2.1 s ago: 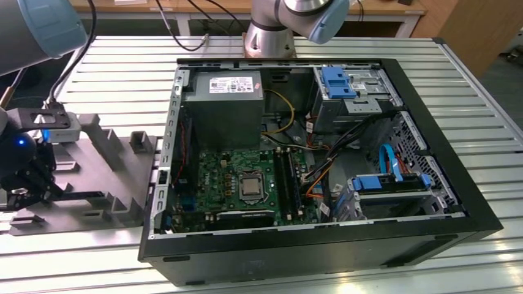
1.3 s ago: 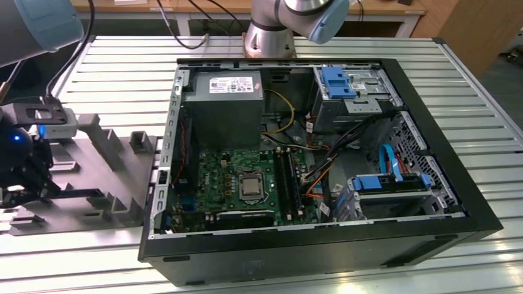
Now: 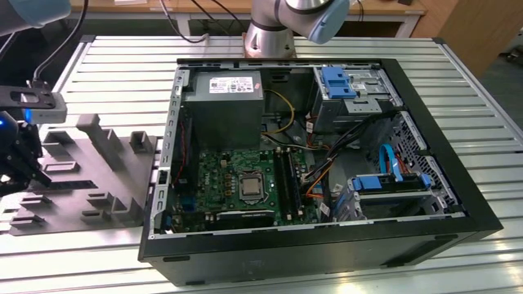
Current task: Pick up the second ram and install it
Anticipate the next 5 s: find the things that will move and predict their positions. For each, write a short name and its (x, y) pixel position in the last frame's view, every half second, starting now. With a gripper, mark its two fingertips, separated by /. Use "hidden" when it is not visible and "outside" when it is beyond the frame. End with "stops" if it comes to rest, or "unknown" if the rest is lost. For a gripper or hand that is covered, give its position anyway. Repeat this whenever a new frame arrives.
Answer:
blue RAM stick: (54, 186) (49, 182) (44, 178) (37, 172) (31, 167) (25, 161) (18, 153) (11, 145) (4, 137) (0, 130) (0, 123)
gripper: (51, 192)/(50, 193) (45, 188)/(45, 189) (40, 184)/(39, 185) (34, 179)/(34, 180) (27, 174)/(27, 175) (19, 168)/(18, 169) (10, 161)/(9, 162) (1, 154)/(0, 155) outside outside outside

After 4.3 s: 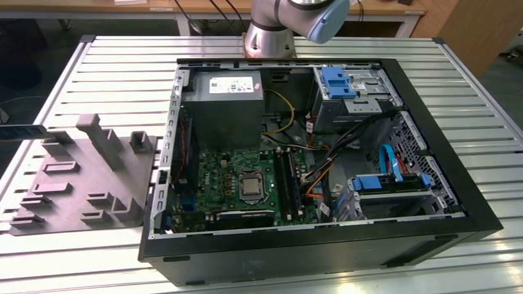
blue RAM stick: (0, 132) (0, 125) (0, 119) (0, 112) (0, 110) (0, 110) (1, 110) (7, 110) (20, 109) (37, 109) (55, 109)
gripper: outside outside outside outside outside outside outside outside (6, 118)/(5, 120) (25, 118)/(25, 119) (45, 117)/(44, 118)

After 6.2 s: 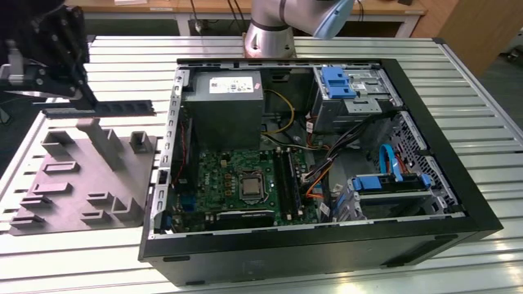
blue RAM stick: (96, 109) (115, 109) (134, 109) (154, 109) (175, 109) (190, 109) (208, 110) (225, 110) (238, 111) (249, 114) (251, 118)
gripper: (93, 116)/(93, 118) (112, 116)/(112, 117) (132, 116)/(132, 117) (151, 116)/(150, 117) (169, 116)/(169, 117) (187, 116)/(187, 117) (205, 116)/(205, 117) (223, 116)/(223, 117) (239, 117)/(239, 118) (247, 119)/(247, 120) (250, 124)/(250, 125)

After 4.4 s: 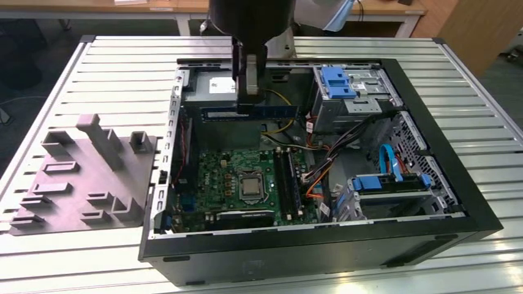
blue RAM stick: (248, 113) (251, 117) (253, 122) (255, 126) (257, 130) stops
gripper: (247, 119)/(247, 120) (249, 123)/(249, 124) (252, 127)/(252, 128) (253, 131)/(253, 132) (254, 135)/(254, 136) stops

